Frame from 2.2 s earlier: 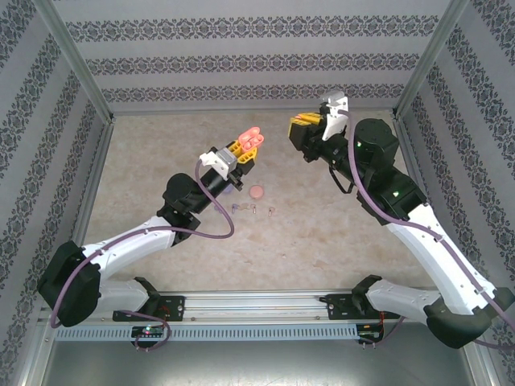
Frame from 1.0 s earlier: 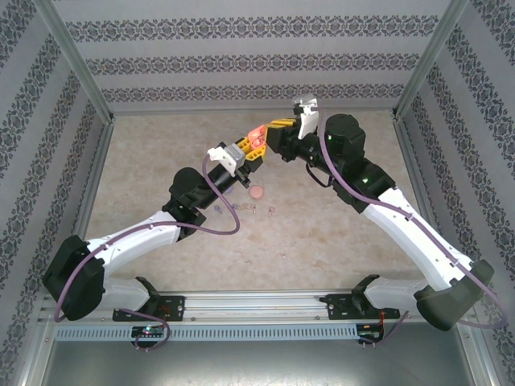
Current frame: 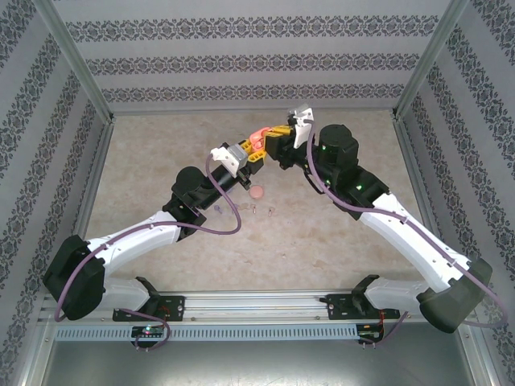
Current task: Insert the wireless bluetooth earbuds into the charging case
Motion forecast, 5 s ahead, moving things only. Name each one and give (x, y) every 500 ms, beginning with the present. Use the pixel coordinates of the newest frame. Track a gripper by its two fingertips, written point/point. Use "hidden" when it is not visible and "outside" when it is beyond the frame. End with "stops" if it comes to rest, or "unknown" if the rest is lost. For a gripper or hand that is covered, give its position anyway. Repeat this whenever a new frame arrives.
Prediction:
coral rectangular charging case: (261, 138) (262, 140) (262, 141) (263, 141) (265, 143) (267, 145) (269, 150) (270, 155) (275, 160) (279, 165) (288, 167)
coral earbud: (264, 134) hidden hidden hidden (272, 145) (274, 147) (275, 152) (277, 157) hidden hidden hidden
robot's left gripper: (261, 144)/(265, 148) (262, 146)/(266, 150) (263, 146)/(267, 150) (263, 147)/(267, 151) (264, 148)/(268, 152) (265, 147)/(269, 151) (264, 144)/(268, 148) (269, 159)/(272, 164) (275, 169)/(277, 173) (277, 166)/(280, 170) (281, 161)/(284, 165)
robot's right gripper: (264, 135)/(271, 132) (264, 140)/(271, 135) (263, 141)/(273, 135) (265, 145)/(277, 137) (266, 154)/(280, 144) (271, 166)/(292, 153) (286, 166)/(306, 158) (294, 125)/(296, 125) (279, 129)/(280, 129) (275, 148)/(276, 148) (309, 155)/(310, 155)

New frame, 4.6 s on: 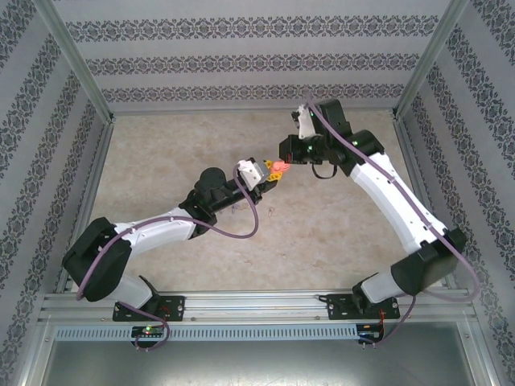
coral rectangular charging case: (280, 166) (290, 167) (301, 168) (304, 173) (303, 179) (303, 179) hidden hidden hidden (303, 179) hidden
robot's left gripper: (278, 167)/(280, 171) (284, 158)/(287, 161) (302, 160)/(305, 162) (304, 178)/(308, 178) (295, 181)/(305, 179) (283, 176)/(300, 175) (255, 137)/(281, 140) (213, 142)/(244, 142) (186, 143)/(216, 136) (167, 148)/(196, 137) (163, 156)/(190, 144)
robot's right gripper: (279, 153)/(280, 153) (321, 156)/(322, 156) (332, 180)/(339, 186) (334, 173)/(348, 186) (331, 173)/(347, 188) (332, 168)/(353, 186) (326, 171)/(348, 186) (297, 181)/(323, 191) (264, 180)/(288, 188) (248, 183)/(267, 190) (246, 186)/(264, 191)

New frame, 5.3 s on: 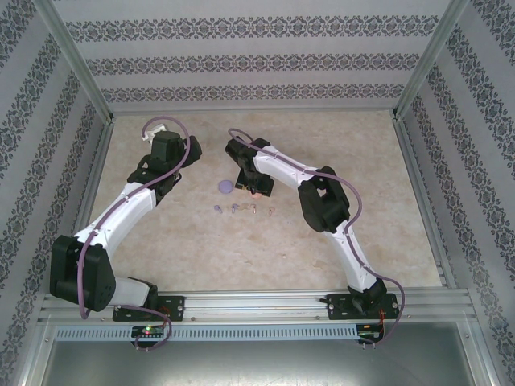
round pink charging case: (256, 191) (256, 191) (256, 191) (267, 174) (272, 161) (271, 161) (270, 161) (270, 162) (270, 162) (269, 160) (266, 156)
robot's left gripper: (164, 156)/(190, 143) (168, 156)/(194, 144) (178, 157)/(203, 146) (205, 161)/(224, 156) (237, 163)/(251, 161) (254, 165)/(263, 164) (261, 162)/(268, 161) (263, 161)/(269, 160) (266, 159)/(269, 159) stops
robot's right gripper: (247, 189)/(265, 194) (248, 190)/(264, 194) (251, 190)/(263, 193) (267, 167)/(278, 175) (269, 154)/(276, 165) (268, 152)/(274, 163) (265, 154)/(271, 166) (265, 154)/(271, 165) (264, 153)/(270, 165) (264, 145)/(274, 164) (289, 153)/(306, 165)

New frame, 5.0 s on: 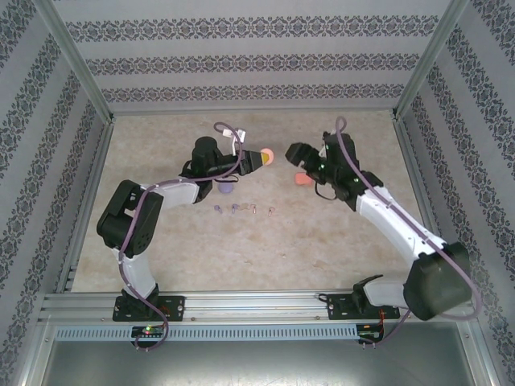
round pink charging case: (266, 156) (267, 164) (267, 163) (270, 166) (270, 165) (271, 163) (271, 161) (271, 159) (272, 157) (278, 156) (278, 163)
robot's left gripper: (266, 157)/(267, 157) (267, 165)/(268, 166) (267, 165)/(269, 166) (268, 167)/(270, 167) (269, 166)/(270, 166) (270, 163)/(271, 164) (270, 163)/(271, 164) (270, 162)/(271, 163) (271, 162)/(275, 165) (261, 155)/(269, 161) (259, 156)/(267, 165)
robot's right gripper: (289, 152)/(306, 164) (281, 167)/(297, 170) (271, 165)/(285, 167) (278, 167)/(290, 170) (283, 167)/(291, 170) (276, 169)/(284, 171) (274, 166)/(280, 167) (274, 164)/(275, 164) (275, 161)/(276, 161) (284, 158)/(285, 158) (286, 169)/(287, 169)

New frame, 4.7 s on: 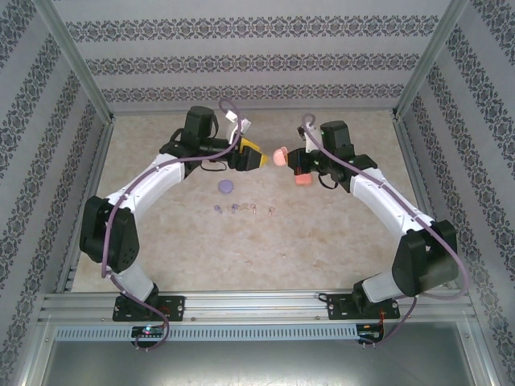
round pink charging case: (281, 157) (276, 167) (270, 173) (268, 171) (267, 170) (268, 170) (268, 170) (263, 162) (254, 147) (236, 133) (227, 131)
robot's left gripper: (259, 150)/(267, 159) (258, 165)/(265, 173) (262, 170)/(266, 176) (265, 174)/(268, 178) (266, 175)/(269, 178) (267, 174)/(269, 177) (268, 175)/(268, 176) (262, 174)/(263, 175) (255, 150)/(257, 152) (237, 137)/(241, 140) (230, 136)/(234, 139)
robot's right gripper: (288, 158)/(288, 158) (283, 172)/(283, 172) (277, 174)/(278, 173) (274, 171)/(274, 170) (274, 170)/(274, 170) (274, 170)/(274, 170) (273, 171)/(276, 169) (285, 168)/(303, 161) (279, 188)/(300, 187) (276, 192)/(297, 193) (268, 192)/(288, 194)

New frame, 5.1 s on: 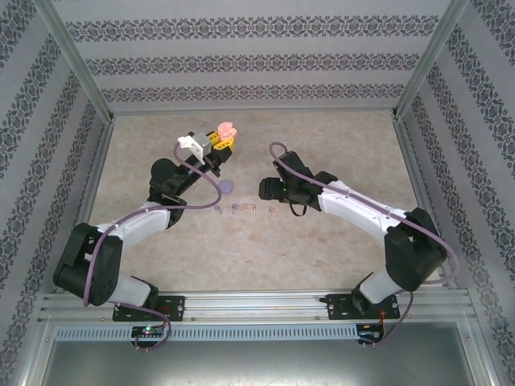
round pink charging case: (226, 131) (221, 129) (218, 127) (217, 128) (217, 128) (217, 129) (217, 129) (217, 129) (217, 129) (218, 129) (234, 141)
robot's right gripper: (265, 191)/(285, 193) (249, 193)/(268, 193) (251, 204)/(266, 202) (249, 205)/(261, 203) (248, 205)/(259, 204) (248, 206)/(258, 205) (248, 206)/(257, 206) (250, 206)/(257, 206) (257, 204)/(262, 204) (267, 177)/(273, 177) (276, 141)/(283, 141)

